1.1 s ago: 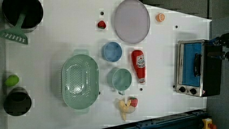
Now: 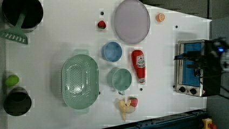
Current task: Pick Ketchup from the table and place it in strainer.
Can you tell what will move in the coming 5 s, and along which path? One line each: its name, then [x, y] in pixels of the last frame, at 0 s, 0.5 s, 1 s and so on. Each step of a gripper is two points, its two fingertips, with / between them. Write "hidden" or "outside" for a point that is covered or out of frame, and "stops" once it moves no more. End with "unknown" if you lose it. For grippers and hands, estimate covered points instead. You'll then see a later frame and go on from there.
red ketchup bottle: [139, 65] [139, 65] [139, 65] [139, 65] [140, 63] [155, 63] [166, 61] [145, 68] [113, 76] [92, 81] [81, 82]
black robot gripper: [174, 58]/[186, 66] [160, 63]/[170, 68] [146, 67]/[153, 69] [134, 71]/[138, 70] [136, 66]/[140, 67] [151, 66]/[154, 67] [162, 66]/[165, 67] [140, 72]/[144, 73] [108, 81]/[113, 82] [86, 83]/[92, 84] [79, 82]/[86, 83]

